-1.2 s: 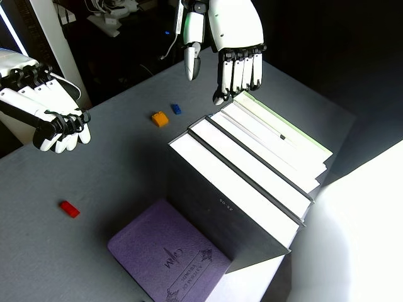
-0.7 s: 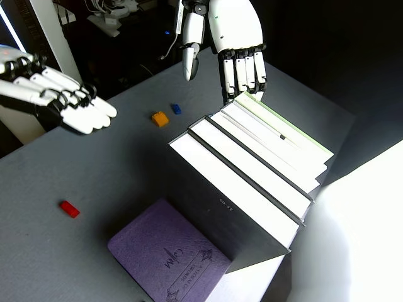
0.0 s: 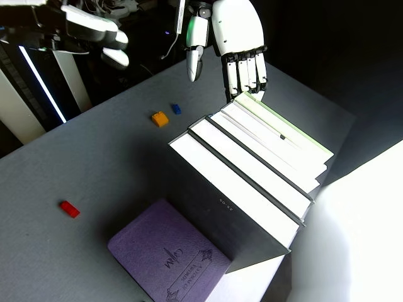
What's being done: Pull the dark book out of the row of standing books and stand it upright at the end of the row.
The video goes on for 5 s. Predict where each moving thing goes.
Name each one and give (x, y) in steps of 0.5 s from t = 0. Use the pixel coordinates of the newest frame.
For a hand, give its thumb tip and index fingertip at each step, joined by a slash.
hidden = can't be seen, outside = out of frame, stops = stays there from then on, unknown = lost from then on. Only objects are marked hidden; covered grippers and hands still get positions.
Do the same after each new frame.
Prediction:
dark hardcover book: (237, 189) (237, 189) (237, 189) (237, 189) (230, 183) (213, 169) (200, 162) (195, 165) (189, 167) (186, 172) (184, 177)
dark hardcover book: (224, 203) (224, 203) (224, 203) (224, 203) (222, 204) (221, 205) (220, 205) (218, 206) (216, 206) (216, 204) (216, 200)
left robot hand: (79, 44)/(127, 66) (113, 66)/(170, 91) (141, 76)/(203, 107) (151, 92)/(214, 124) (145, 92)/(205, 122) (121, 78)/(180, 106) (107, 77)/(159, 103) (104, 88)/(148, 113) (101, 99)/(137, 123) (93, 102)/(128, 125) (84, 105)/(119, 126)

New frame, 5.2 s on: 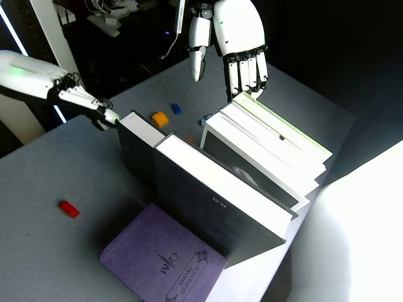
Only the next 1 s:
left robot hand: (81, 106)/(115, 126) (71, 89)/(115, 112) (63, 104)/(90, 125)

